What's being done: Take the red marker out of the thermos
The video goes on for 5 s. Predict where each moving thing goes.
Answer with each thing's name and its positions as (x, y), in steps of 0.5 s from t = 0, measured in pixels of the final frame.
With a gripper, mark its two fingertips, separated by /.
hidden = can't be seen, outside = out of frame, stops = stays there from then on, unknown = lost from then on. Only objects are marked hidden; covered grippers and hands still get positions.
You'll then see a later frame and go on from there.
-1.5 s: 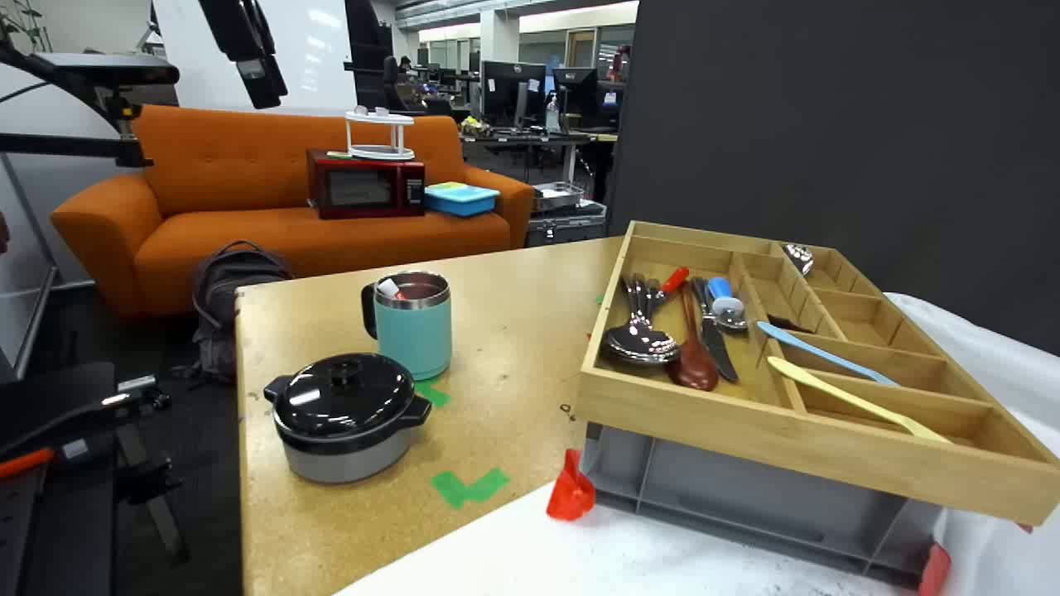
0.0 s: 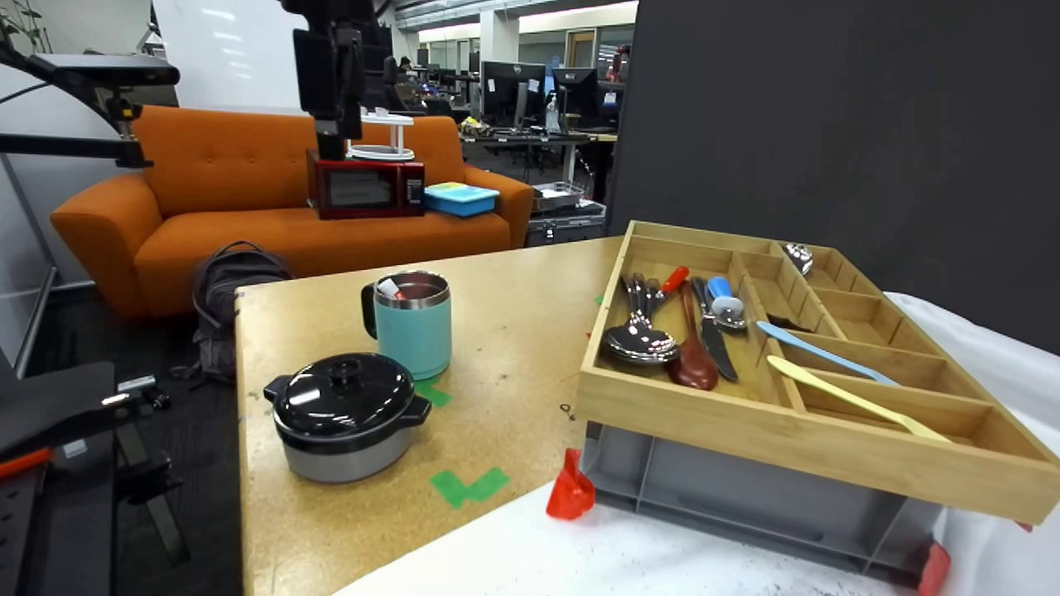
red marker: (412, 321) (412, 321) (412, 321) (412, 321) (412, 321) (412, 321) (412, 321) (412, 321) (412, 321) (412, 316) (429, 276)
gripper: (338, 156)/(352, 137) (375, 196)/(400, 174) (393, 203)/(423, 183) (384, 210)/(411, 190) (392, 232)/(406, 205) (403, 255)/(413, 230) (406, 279)/(410, 268) (401, 309)/(406, 294) (391, 308)/(397, 291) (385, 304)/(387, 297) (406, 251)/(409, 246)

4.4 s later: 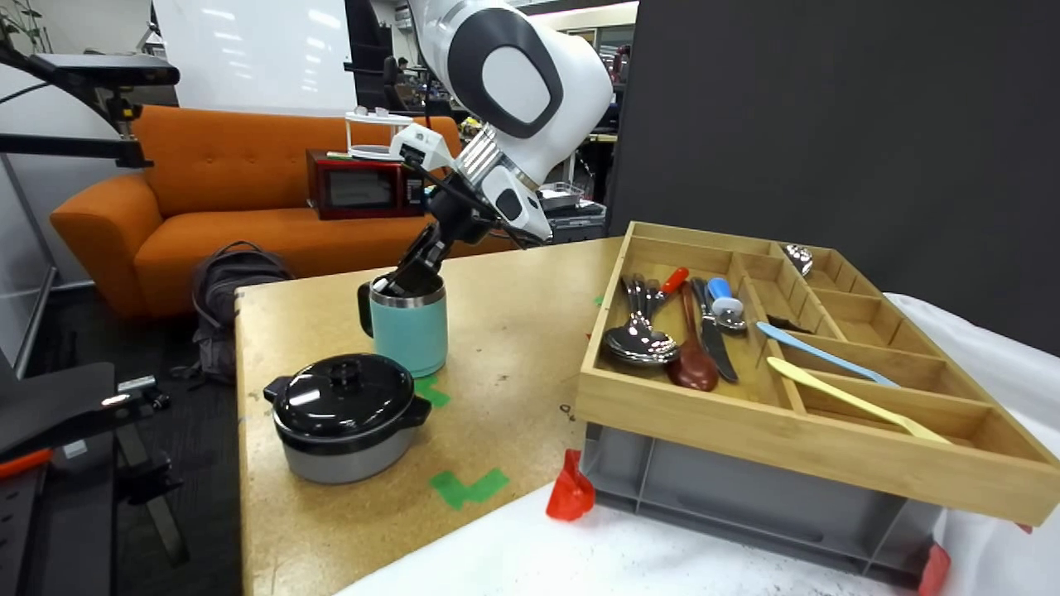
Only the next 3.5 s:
red marker: (407, 321) (428, 292) (432, 209) (447, 209) hidden hidden hidden hidden
teal thermos mug: (406, 324) (424, 324) stops
gripper: (384, 304)/(386, 297) (402, 272)/(405, 267) (405, 188)/(409, 185) (412, 204)/(414, 200) (391, 286)/(392, 281) (395, 301)/(396, 295) (406, 291)/(410, 273) (436, 203)/(440, 182)

